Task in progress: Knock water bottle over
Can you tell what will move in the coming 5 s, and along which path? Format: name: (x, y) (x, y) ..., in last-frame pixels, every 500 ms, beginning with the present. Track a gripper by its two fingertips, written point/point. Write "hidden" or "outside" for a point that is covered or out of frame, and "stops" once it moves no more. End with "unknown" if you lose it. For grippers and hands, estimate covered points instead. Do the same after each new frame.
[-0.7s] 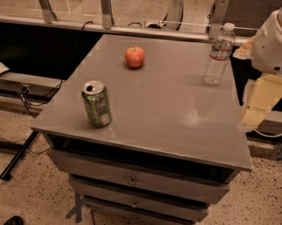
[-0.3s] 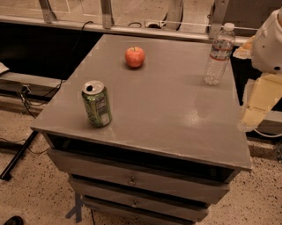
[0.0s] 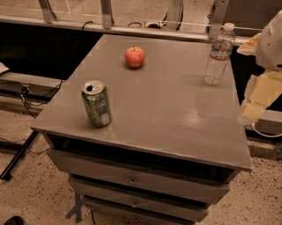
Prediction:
clear plastic water bottle: (219, 56) (219, 56) (219, 56) (219, 56) (219, 56) (217, 56) (196, 64) (180, 71) (186, 67) stops
robot gripper: (244, 121)/(239, 50) (240, 105)/(245, 43) (235, 94)/(246, 39) (228, 85)/(244, 37) (222, 76)/(242, 36) (212, 75)/(230, 38) (202, 76)/(217, 38) (196, 78)/(208, 38) (194, 78)/(206, 36) (204, 74)/(215, 30) (222, 65)/(235, 20)

